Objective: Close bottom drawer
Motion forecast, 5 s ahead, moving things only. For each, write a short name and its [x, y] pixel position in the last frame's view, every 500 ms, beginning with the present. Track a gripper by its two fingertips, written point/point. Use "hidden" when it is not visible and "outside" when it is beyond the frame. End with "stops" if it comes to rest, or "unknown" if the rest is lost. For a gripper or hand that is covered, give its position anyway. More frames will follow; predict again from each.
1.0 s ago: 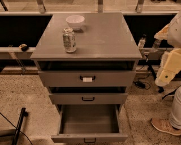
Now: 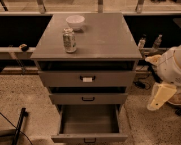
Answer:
robot gripper: [145, 59]/[150, 108] [141, 67]/[145, 113] [130, 86]/[133, 128] [128, 93]/[131, 132] [126, 100]/[129, 137] [123, 112]/[128, 144] [121, 117]/[128, 144] [118, 120]/[126, 144] [114, 121]/[120, 144] [111, 128]/[113, 144] [110, 138]/[110, 140]

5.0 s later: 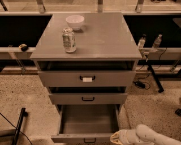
gray drawer with black handle: [89, 123] [89, 123] [89, 123] [89, 123] [90, 122] [90, 119] [89, 116] [89, 113] [89, 112] [89, 110] [89, 108]
robot gripper: [110, 138]/[110, 140] [109, 139]/[109, 141] [108, 142]/[108, 144] [108, 142]/[108, 144] [107, 141]/[107, 143] [105, 136]/[105, 138] [103, 131]/[103, 133] [102, 128]/[102, 129] [103, 127]/[103, 128] [102, 124]/[102, 126] [102, 121]/[102, 123]

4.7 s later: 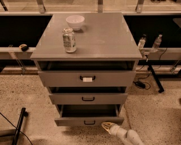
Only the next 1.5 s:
gray drawer with black handle: [89, 110] [89, 107] [89, 105] [89, 103]
robot gripper: [102, 123]/[102, 125] [103, 120]/[102, 122] [103, 117]/[102, 119] [103, 115]/[103, 117]

